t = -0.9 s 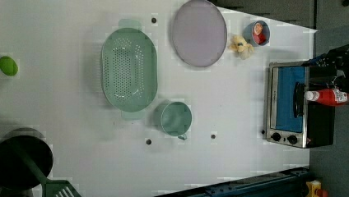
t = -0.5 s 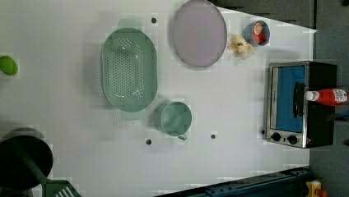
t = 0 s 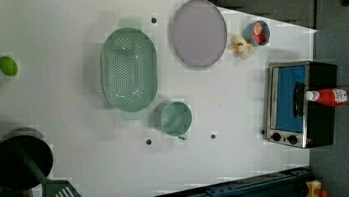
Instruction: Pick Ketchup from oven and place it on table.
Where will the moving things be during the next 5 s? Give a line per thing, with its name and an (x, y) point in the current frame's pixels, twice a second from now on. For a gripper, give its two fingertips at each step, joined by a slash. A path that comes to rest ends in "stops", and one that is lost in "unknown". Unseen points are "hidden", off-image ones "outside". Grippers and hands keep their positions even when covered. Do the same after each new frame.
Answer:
red ketchup bottle: (329, 97) (329, 97) (329, 97) (329, 97) (328, 97) (329, 95) (330, 97) (339, 100) hidden (340, 77) (308, 83)
black robot gripper: outside outside outside (344, 83)/(344, 109) (337, 85)/(337, 110) (334, 86)/(334, 107) (337, 88)/(337, 106) (347, 91)/(346, 109) outside outside outside

